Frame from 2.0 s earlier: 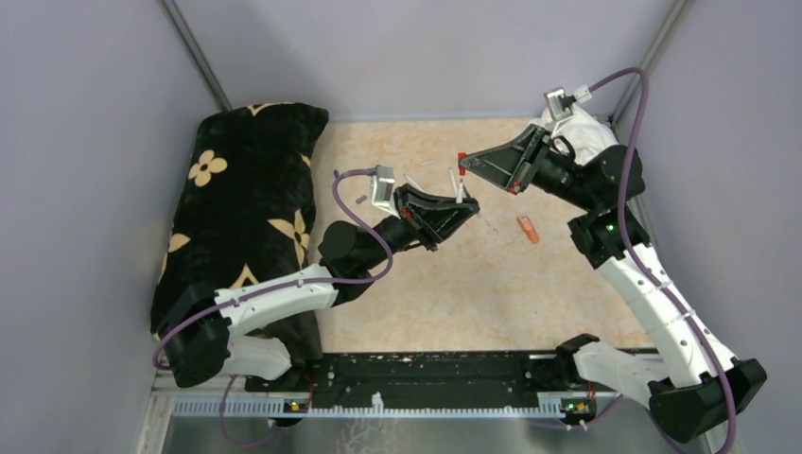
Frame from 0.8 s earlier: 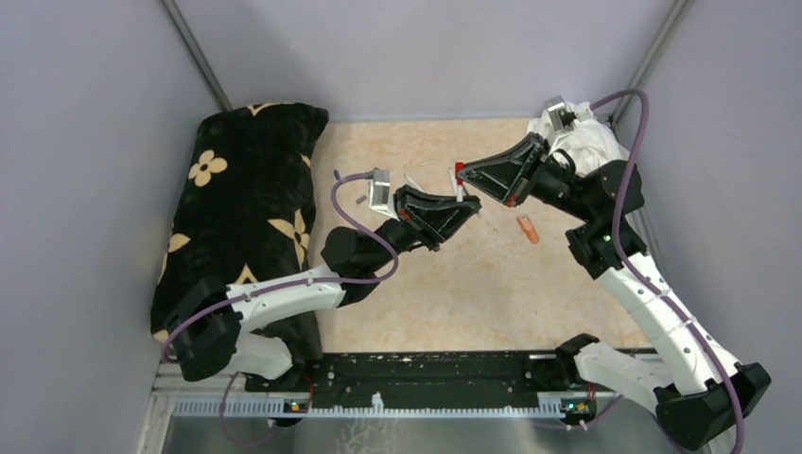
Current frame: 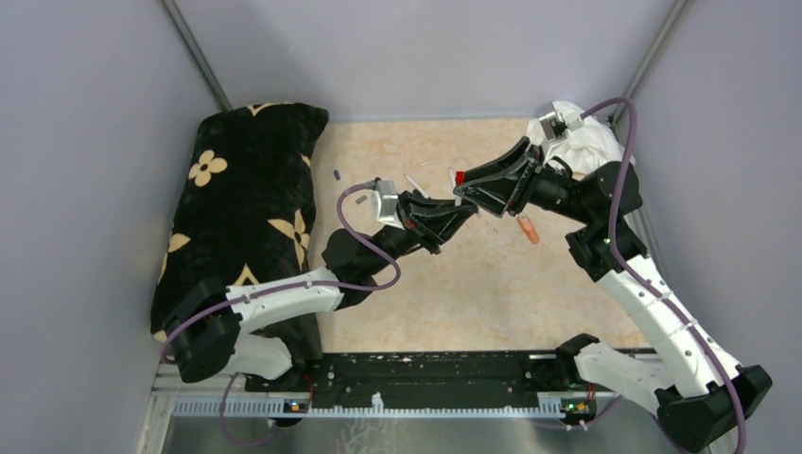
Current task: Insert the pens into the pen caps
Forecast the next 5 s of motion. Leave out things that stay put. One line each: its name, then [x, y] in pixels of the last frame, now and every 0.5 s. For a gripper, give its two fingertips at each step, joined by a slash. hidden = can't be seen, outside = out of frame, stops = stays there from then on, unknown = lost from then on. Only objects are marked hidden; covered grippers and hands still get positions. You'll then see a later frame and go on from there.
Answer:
red pen cap: [460, 181] [456, 187] [456, 192] [456, 192] [457, 185] [465, 172] [460, 169] [461, 164] [450, 176] [455, 187] [457, 188]
white pen with red tip: [457, 203] [453, 209] [452, 213] [452, 213] [450, 206] [456, 193] [450, 191] [447, 184] [442, 199] [451, 211] [452, 212]
robot's left gripper: [473, 200]/[474, 202] [467, 207]/[468, 208] [468, 211]/[469, 212] [468, 211]/[469, 212] [464, 205]/[465, 206] [470, 184]/[471, 185] [462, 187]/[462, 189] [470, 180]/[470, 181] [457, 202]/[458, 204] [467, 210]/[467, 212] [470, 211]/[470, 212]
robot's right gripper: [454, 189]/[455, 181] [453, 196]/[455, 177] [451, 189]/[452, 178] [450, 186]/[450, 186] [449, 184]/[449, 184] [459, 167]/[460, 166] [453, 169]/[453, 168] [458, 159]/[458, 158] [455, 192]/[456, 175] [460, 212]/[458, 196] [452, 208]/[452, 204]

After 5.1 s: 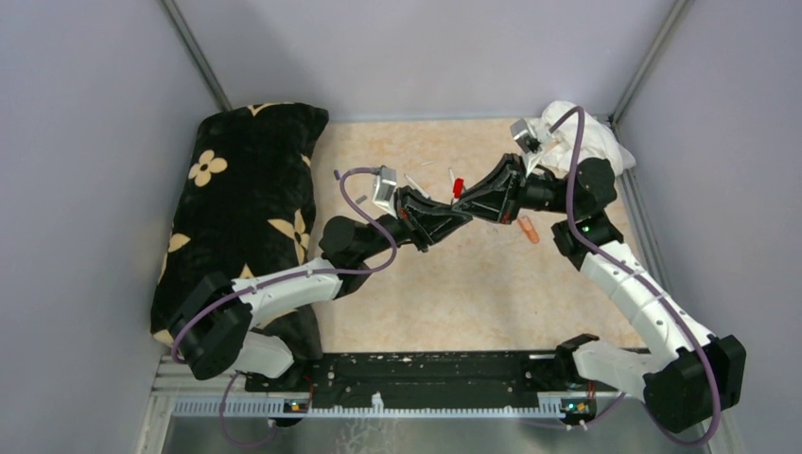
red pen cap: [457, 188] [462, 181] [486, 181] [508, 193] [523, 204] [536, 213] [543, 221] stops
white pen with red tip: [452, 212] [456, 204] [482, 204] [508, 216] [526, 225] [540, 233] [549, 239] stops
robot's left gripper: [470, 211]/[471, 213] [466, 202]/[472, 218] [424, 195]/[446, 219] [400, 209]/[429, 222] [396, 209]/[426, 220] [395, 210]/[424, 220] [394, 210]/[423, 219] [393, 209]/[422, 218] [396, 210]/[426, 217] [398, 190]/[428, 186] [403, 173]/[424, 164]
robot's right gripper: [451, 206]/[451, 205] [457, 198]/[457, 198] [483, 196]/[483, 196] [508, 206]/[508, 206] [527, 219]/[527, 219] [538, 228]/[538, 228] [545, 234]/[546, 234] [542, 236]/[548, 236] [536, 217]/[543, 216] [529, 208]/[535, 206] [527, 207]/[534, 206]

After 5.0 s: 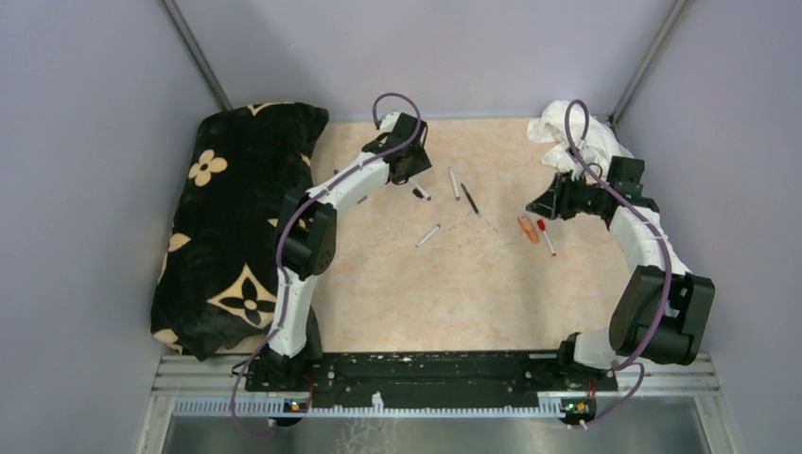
white pen with blue tip: [417, 187] [417, 187] [417, 187] [404, 199] [387, 220] [386, 222] [408, 205] [449, 191] [460, 178] [466, 178] [466, 178]
black pen cap: [417, 193] [417, 193] [417, 193] [401, 204] [382, 224] [381, 226] [381, 226] [381, 226] [381, 226] hidden hidden
robot's left gripper: [404, 173]/[423, 164] [404, 177]/[415, 172] [406, 183]/[414, 180] [399, 192]/[402, 190] [379, 214]/[386, 212] [383, 214]/[384, 214] [404, 195]/[405, 194] [447, 180]/[448, 180] [459, 168]/[460, 169] [465, 167]/[466, 167] [453, 165]/[465, 173]
robot's right gripper: [527, 207]/[534, 205] [527, 207]/[533, 206] [526, 208]/[533, 207] [526, 208]/[532, 207] [525, 207]/[531, 205] [525, 206]/[530, 205] [521, 203]/[526, 199] [487, 190]/[494, 173] [463, 199]/[470, 182] [458, 193]/[461, 188] [459, 189]/[459, 188]

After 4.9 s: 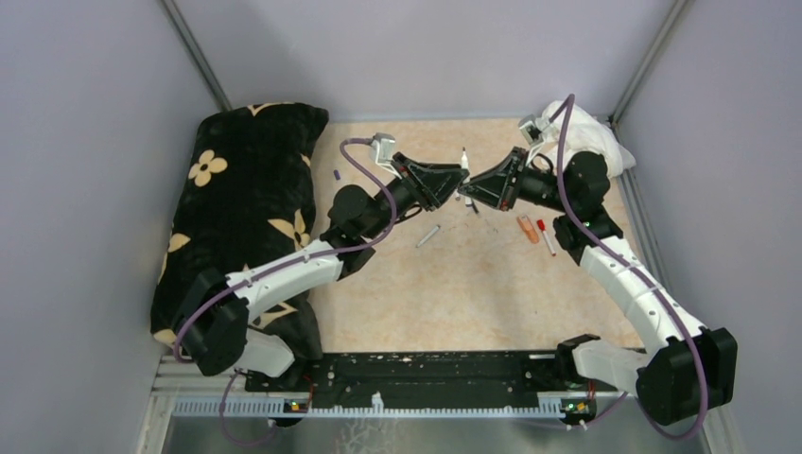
white pen with blue tip: [465, 177] [475, 186] [477, 191] [477, 192] [478, 192] [479, 191] [480, 191] [480, 191] [479, 196] [480, 203] [481, 207]
blue pen cap: [336, 174] hidden hidden [336, 174] [336, 174] [336, 174] [336, 175] [334, 181] [358, 233] [390, 265] [407, 265]
robot's left gripper: [459, 164]/[466, 169] [375, 149]/[402, 154] [349, 162]/[364, 157] [327, 181]/[338, 177] [327, 175]/[338, 171] [330, 173]/[335, 172] [326, 172]/[333, 170] [331, 174]/[333, 173] [351, 240]/[353, 239] [397, 269]/[399, 270] [401, 247]/[411, 256]
robot's right gripper: [459, 188]/[459, 187] [470, 196]/[470, 195] [472, 202]/[473, 200] [474, 202]/[474, 200] [474, 201]/[475, 200] [475, 200]/[476, 199] [476, 200]/[476, 199] [476, 201]/[476, 199] [475, 203]/[476, 202] [477, 212]/[477, 211] [478, 216]/[478, 215]

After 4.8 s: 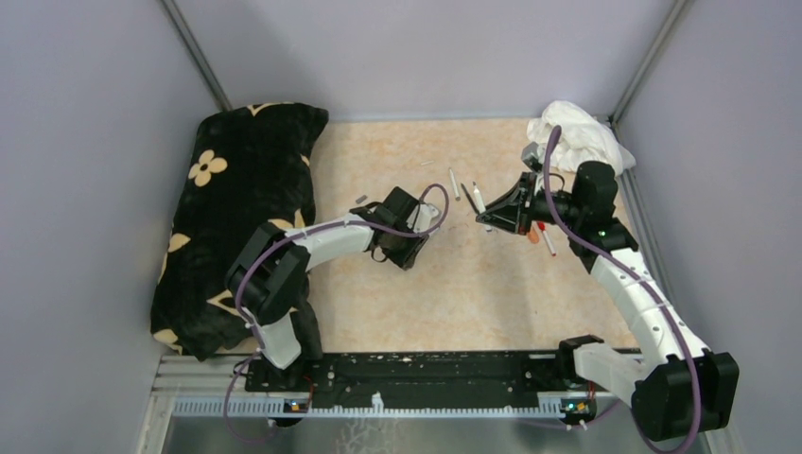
robot's left gripper: [403, 257]/[411, 264] [416, 246]/[416, 246] [410, 278]/[410, 278] [404, 269]/[404, 269] [406, 253]/[406, 253] [399, 220]/[413, 224] [426, 199]/[444, 214] [461, 200]/[464, 212] [478, 208]/[478, 209] [484, 201]/[484, 202] [483, 195]/[483, 195]
robot's right gripper: [478, 215]/[478, 214] [478, 216]/[478, 214] [478, 214]/[478, 213] [479, 213]/[479, 211] [480, 212]/[480, 211] [480, 215]/[481, 214] [478, 220]/[478, 218] [472, 228]/[472, 227] [469, 231]/[469, 230] [468, 221]/[467, 215] [466, 219]/[466, 215]

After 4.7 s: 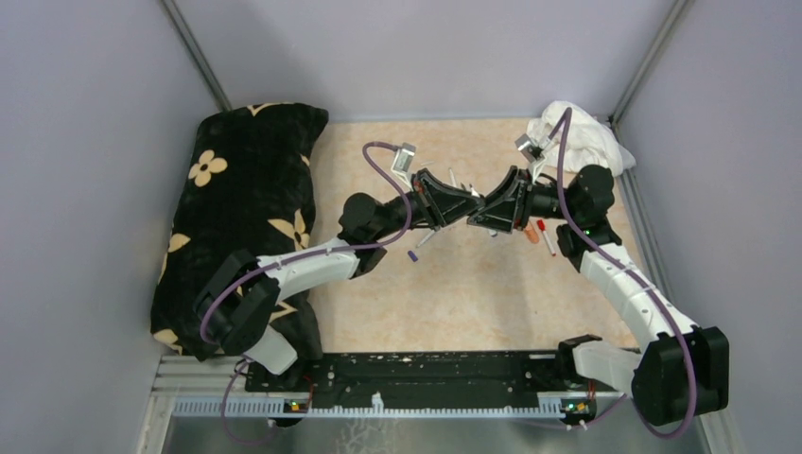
white pen with blue tip: [482, 211] [481, 209] [480, 207] [486, 217] [490, 228] [491, 234] stops
robot's left gripper: [484, 198]/[484, 198] [482, 194]/[482, 194] [444, 187]/[457, 209] [403, 213]/[426, 220] [393, 247]/[415, 239] [398, 261]/[416, 253] [404, 258]/[414, 253] [404, 258]/[411, 255] [404, 259]/[411, 257] [405, 259]/[406, 259] [416, 231]/[417, 231]
robot's right gripper: [467, 220]/[466, 215] [466, 218]/[465, 217] [466, 218]/[465, 217] [473, 227]/[473, 225] [476, 236]/[476, 235] [477, 241]/[478, 240] stops

